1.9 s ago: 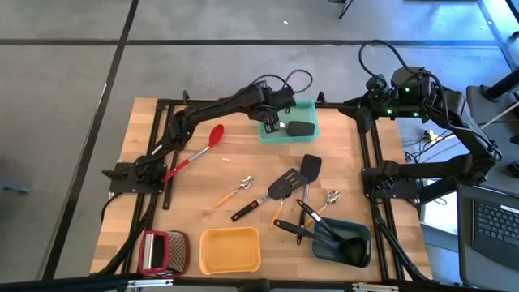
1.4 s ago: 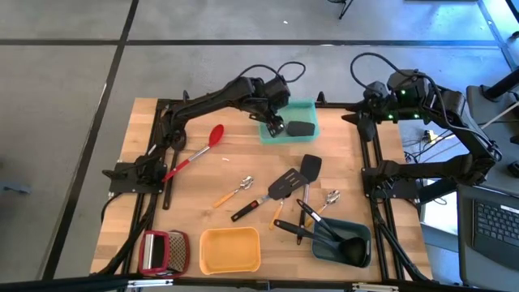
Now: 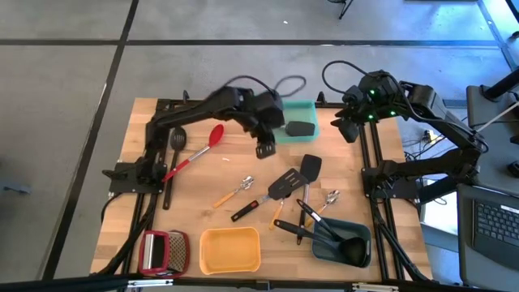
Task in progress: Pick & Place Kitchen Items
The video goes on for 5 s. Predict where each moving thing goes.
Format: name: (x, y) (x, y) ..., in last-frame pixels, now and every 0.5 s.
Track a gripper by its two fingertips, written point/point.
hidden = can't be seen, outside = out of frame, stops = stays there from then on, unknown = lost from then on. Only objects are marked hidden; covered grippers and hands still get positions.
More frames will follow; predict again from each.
red serving spoon: (196, 152) (196, 152) (196, 152) (196, 152) (196, 152) (196, 152) (196, 152) (196, 152) (196, 152) (196, 152) (215, 156)
robot's left gripper: (273, 138)/(274, 145) (271, 129)/(274, 136) (257, 136)/(261, 141) (213, 137)/(218, 141) (192, 148)/(197, 151) (187, 155)/(192, 158) (184, 154)/(192, 158) (185, 156)/(194, 162) (188, 162)/(196, 168) (192, 160)/(194, 161) (205, 161)/(207, 163)
robot's right gripper: (331, 124)/(335, 116) (329, 121)/(333, 114) (326, 118)/(330, 110) (294, 122)/(299, 116) (282, 133)/(286, 127) (283, 157)/(284, 150) (278, 153)/(279, 146) (278, 153)/(279, 146) (278, 154)/(279, 147) (278, 154)/(280, 147) (290, 154)/(291, 148)

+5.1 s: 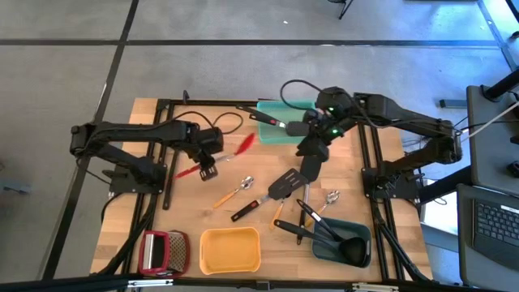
red serving spoon: (220, 157) (262, 171) (298, 190) (298, 197) (296, 203) (297, 206) (297, 210) (298, 213) (300, 212) (308, 215) (314, 216)
robot's left gripper: (212, 163)/(213, 165) (250, 174)/(250, 177) (285, 191)/(285, 194) (287, 199)/(287, 203) (288, 204)/(288, 207) (288, 208)/(287, 211) (289, 211)/(289, 213) (290, 211)/(290, 214) (291, 210)/(291, 213) (285, 178)/(287, 187) (282, 151)/(286, 158)
robot's right gripper: (296, 155)/(298, 149) (330, 168)/(330, 160) (364, 178)/(362, 170) (342, 204)/(341, 196) (325, 199)/(325, 191) (307, 218)/(307, 210) (302, 220)/(302, 211) (305, 231)/(304, 224) (306, 230)/(306, 228) (312, 231)/(311, 229) (318, 236)/(318, 235)

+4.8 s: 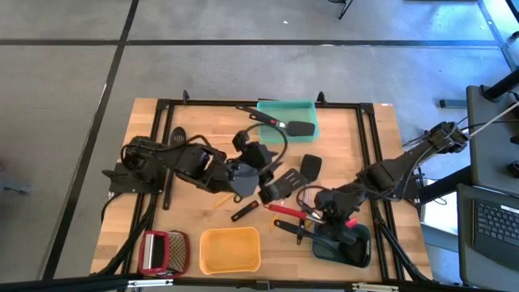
red serving spoon: (313, 217) (317, 216) (319, 217) (318, 229) (317, 238) (317, 238) (318, 238) (320, 237) stops
robot's left gripper: (278, 155)/(282, 163) (288, 146)/(292, 153) (292, 151)/(294, 158) (291, 158)/(292, 163) (291, 159)/(292, 164) (291, 161)/(292, 165) (291, 160)/(292, 164) stops
robot's right gripper: (317, 233)/(316, 231) (317, 231)/(318, 229) (327, 230)/(328, 228) (329, 237)/(330, 234) (332, 245)/(333, 240) (333, 246)/(335, 241) (340, 239)/(342, 234) (350, 242)/(351, 237) (354, 251)/(355, 247) (353, 241)/(354, 239) (352, 241)/(353, 239)

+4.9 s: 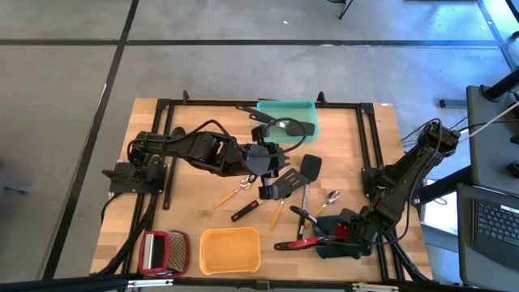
robot's left gripper: (288, 159)/(289, 162) (288, 159)/(289, 162) (286, 160)/(287, 162) (273, 155)/(274, 156) (265, 162)/(265, 162) (236, 148)/(236, 148) (201, 154)/(201, 154) (180, 161)/(180, 161) (211, 163)/(219, 164) (243, 180)/(248, 184) (234, 183)/(240, 189)
robot's right gripper: (352, 241)/(353, 239) (352, 235)/(353, 233) (348, 232)/(349, 229) (332, 214)/(333, 212) (313, 220)/(313, 217) (326, 208)/(325, 206) (329, 198)/(328, 196) (325, 186)/(324, 184) (321, 180)/(321, 178) (308, 172)/(308, 171) (303, 176)/(304, 174)

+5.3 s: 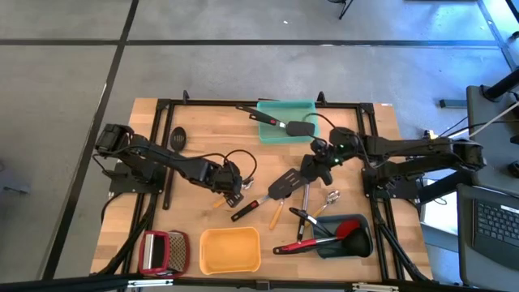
metal spoon with yellow handle: (234, 191) (234, 191) (234, 192) (234, 192) (234, 193) (234, 194) (234, 194) (234, 193) (233, 191) (229, 196) (231, 219)
robot's left gripper: (230, 184)/(235, 190) (223, 188)/(228, 195) (218, 189)/(223, 197) (217, 184)/(222, 192) (218, 182)/(222, 191) (229, 185)/(232, 194) (233, 189)/(236, 198) (232, 189)/(235, 198) (230, 192)/(231, 193) (221, 195)/(221, 195) (221, 229)/(221, 229)
robot's right gripper: (299, 175)/(299, 174) (270, 174)/(271, 172) (249, 177)/(249, 176) (251, 176)/(251, 176) (252, 182)/(252, 182) (254, 181)/(254, 181) (254, 181)/(254, 181) (254, 185)/(254, 185) (252, 187)/(252, 187) (248, 173)/(248, 172) (259, 152)/(262, 147)

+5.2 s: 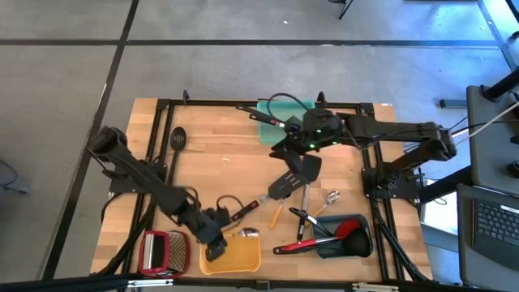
metal spoon with yellow handle: (235, 234) (234, 240) (233, 246) stops
yellow plastic tray: (230, 251) (230, 247) (230, 243) stops
robot's left gripper: (226, 244)/(226, 245) (230, 258)/(230, 259) (231, 257)/(232, 258) (224, 247)/(227, 251) (222, 226)/(229, 235) (239, 204)/(246, 211) (239, 176)/(246, 183) (234, 183)/(239, 190) (246, 183)/(249, 191) stops
robot's right gripper: (270, 156)/(271, 150) (286, 180)/(285, 172) (290, 194)/(289, 186) (291, 195)/(289, 187) (294, 198)/(292, 190) (315, 197)/(313, 189) (300, 180)/(301, 172) (299, 175)/(301, 169) (300, 179)/(301, 173) (295, 182)/(297, 177) (289, 186)/(292, 181)

